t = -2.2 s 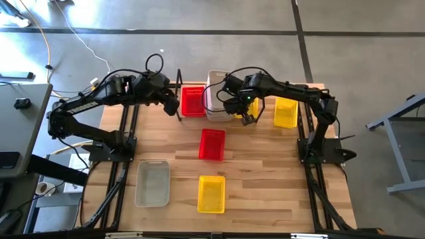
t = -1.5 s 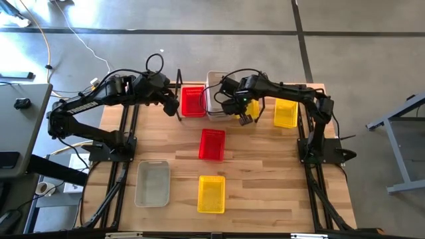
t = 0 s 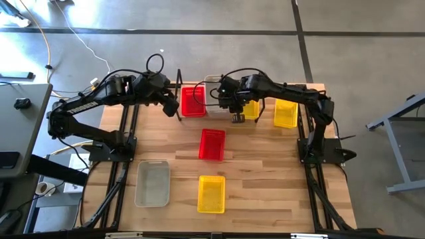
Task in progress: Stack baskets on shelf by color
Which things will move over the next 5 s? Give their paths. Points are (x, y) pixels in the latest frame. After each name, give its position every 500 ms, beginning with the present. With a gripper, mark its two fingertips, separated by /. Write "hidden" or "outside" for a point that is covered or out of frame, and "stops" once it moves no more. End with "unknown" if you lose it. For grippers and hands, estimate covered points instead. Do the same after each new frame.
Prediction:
yellow plastic basket: (286, 112) (286, 112) (286, 112) (286, 112) (286, 112) (286, 112) (286, 112) (286, 112) (286, 112) (288, 110) (291, 96)
robot's right gripper: (231, 108)/(231, 104) (243, 110)/(244, 106) (260, 105)/(263, 101) (274, 114)/(276, 110) (276, 124)/(278, 120) (279, 127)/(280, 121) (279, 127)/(281, 121) (278, 129)/(279, 123) (280, 127)/(280, 125) (283, 123)/(283, 123) (284, 106)/(284, 106)

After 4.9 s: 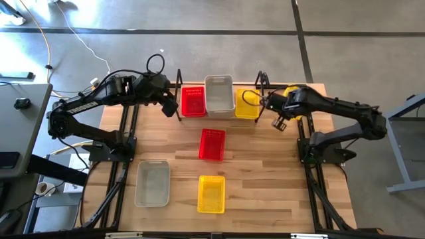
yellow plastic basket: (292, 103) (288, 67) (264, 65) (259, 78) (253, 91) (248, 104) stops
robot's left gripper: (169, 90)/(175, 96) (169, 90)/(175, 96) (169, 90)/(175, 96) (169, 90)/(175, 96) (169, 91)/(175, 96) (170, 91)/(175, 97) (170, 91)/(175, 97) (170, 91)/(175, 97) (173, 105)/(177, 111) (159, 118)/(163, 125) (150, 136)/(156, 140)
robot's right gripper: (284, 112)/(284, 112) (278, 84)/(278, 84) (256, 83)/(256, 83) (244, 103)/(244, 103) (244, 110)/(244, 110) (243, 111)/(243, 111) (244, 110)/(244, 110) (244, 110)/(244, 106) (244, 109)/(245, 105) (235, 117)/(237, 113) (227, 127)/(228, 122)

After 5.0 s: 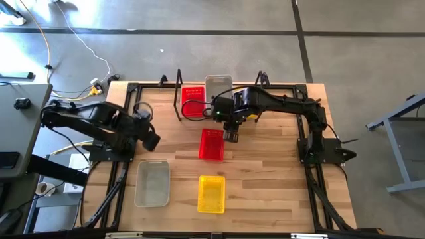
translucent gray basket: (153, 183) (153, 183) (153, 183) (153, 183) (153, 183) (156, 183) (164, 182) (176, 171) (186, 154) (194, 138) (195, 135)
robot's left gripper: (150, 136)/(156, 140) (143, 152)/(150, 155) (134, 165)/(142, 167) (133, 175)/(140, 176) (137, 180)/(144, 181) (142, 181)/(146, 182) (150, 181)/(150, 181) (162, 170)/(162, 170) (173, 152)/(173, 152) (181, 135)/(181, 135) (182, 132)/(182, 132)
robot's right gripper: (227, 127)/(228, 122) (227, 131)/(227, 126) (227, 132)/(227, 127) (227, 132)/(227, 127) (227, 132)/(227, 127) (227, 137)/(227, 133) (224, 153)/(222, 149) (211, 169)/(209, 165) (209, 179)/(205, 173) (204, 171)/(200, 164) (202, 160)/(200, 153)

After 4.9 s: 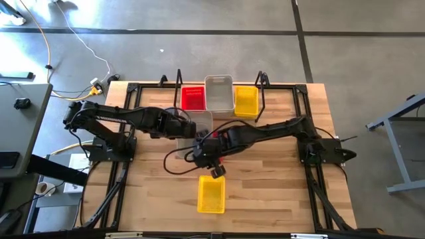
translucent gray basket: (195, 135) (195, 135) (197, 135) (198, 135) (199, 139) (207, 141) (210, 125) (210, 109) (219, 86) stops
robot's left gripper: (182, 132)/(182, 132) (182, 132)/(182, 132) (183, 132)/(185, 133) (184, 130)/(189, 133) (184, 126)/(189, 131) (183, 121)/(186, 126) (178, 112)/(181, 117) (174, 110)/(178, 116) (174, 108)/(177, 114) (171, 100)/(175, 105) (168, 96)/(173, 99)
robot's right gripper: (202, 161)/(199, 154) (205, 160)/(203, 154) (204, 161)/(204, 161) (205, 162)/(205, 162) (208, 165)/(208, 165) (211, 167)/(211, 167) (215, 157)/(215, 157) (223, 133)/(223, 133) (228, 108)/(228, 108) (242, 102)/(242, 102) (234, 104)/(234, 104)

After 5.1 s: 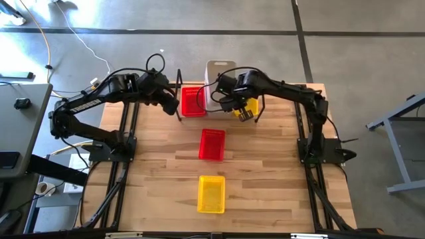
robot's left gripper: (168, 95)/(173, 99) (168, 96)/(173, 99) (168, 96)/(173, 99) (168, 96)/(173, 99) (168, 96)/(173, 99) (168, 96)/(173, 99) (168, 96)/(173, 99) (170, 99)/(175, 104) (172, 114)/(175, 119) (180, 130)/(181, 137) (194, 138)/(194, 145)
robot's right gripper: (234, 105)/(234, 105) (233, 107)/(233, 107) (233, 109)/(233, 109) (231, 107)/(231, 107) (232, 107)/(231, 105) (231, 109)/(230, 104) (229, 105)/(229, 100) (224, 112)/(225, 107) (229, 121)/(231, 116) (230, 115)/(232, 111) (236, 98)/(240, 94)

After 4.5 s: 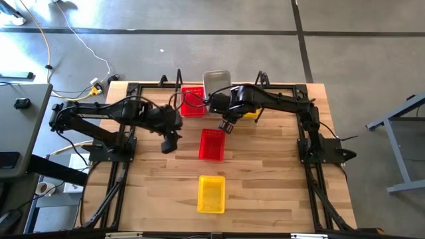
red plastic basket: (212, 145) (212, 145) (212, 145) (212, 145) (212, 145) (210, 146) (203, 136) (193, 111) (189, 97) stops
robot's left gripper: (180, 130)/(181, 137) (194, 138)/(194, 145) (205, 147)/(204, 153) (207, 156)/(206, 163) (205, 158)/(205, 162) (202, 162)/(202, 163) (196, 150)/(196, 150) (186, 125)/(186, 125) (181, 110)/(181, 110) (185, 110)/(185, 110) (186, 110)/(186, 110)
robot's right gripper: (230, 115)/(232, 111) (236, 98)/(240, 94) (239, 94)/(242, 90) stops

